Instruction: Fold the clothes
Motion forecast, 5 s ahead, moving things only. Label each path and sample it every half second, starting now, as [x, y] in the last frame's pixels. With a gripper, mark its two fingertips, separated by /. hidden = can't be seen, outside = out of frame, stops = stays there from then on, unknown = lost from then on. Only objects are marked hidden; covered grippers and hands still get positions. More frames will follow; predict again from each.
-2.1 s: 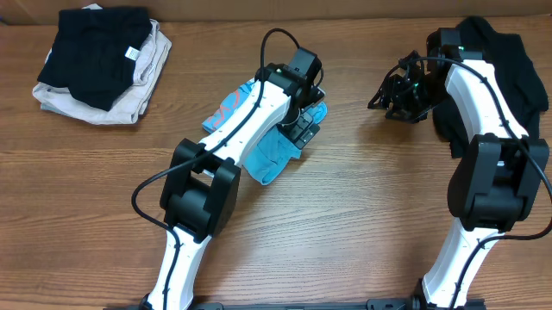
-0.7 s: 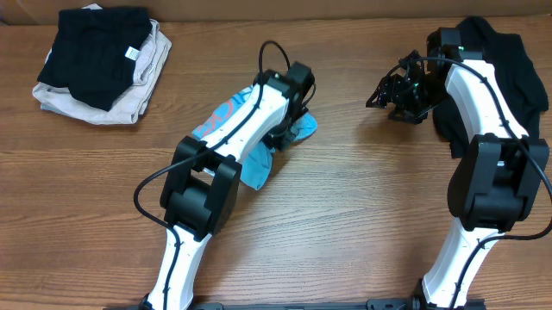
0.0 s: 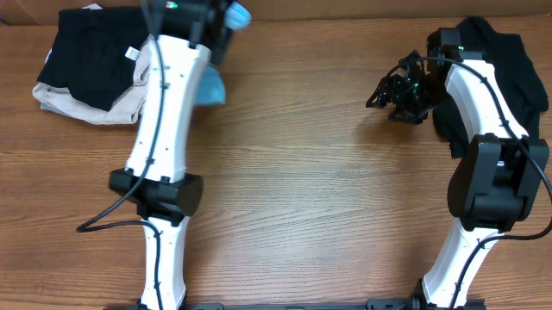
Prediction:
light blue printed T-shirt: [193, 53] hidden hidden hidden [75, 50] [83, 54] [91, 57] stops
robot's left gripper: [189, 41]/[191, 42] outside outside [36, 19]/[38, 20] [105, 40]/[140, 51] [127, 31]/[163, 26] outside stops
robot's right gripper: [367, 106]/[388, 117] [367, 109]/[388, 120] [367, 113]/[388, 124] [367, 113]/[388, 124] [367, 113]/[388, 124] [375, 103]/[398, 114] [432, 55]/[484, 63] [449, 72]/[507, 78] [425, 34]/[485, 32] [395, 128]/[445, 121] [384, 172]/[429, 162]

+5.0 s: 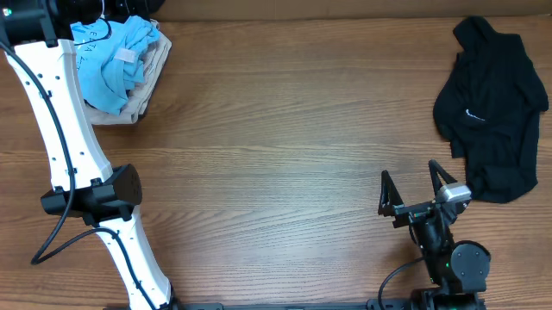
robot's left gripper: outside outside outside outside [160, 25]/[218, 33] [129, 73]/[184, 75] [152, 156]/[200, 162] [154, 174]/[200, 178] [155, 181]/[199, 183] stops
robot's right gripper: [384, 172]/[429, 162] [380, 182]/[423, 172] stops

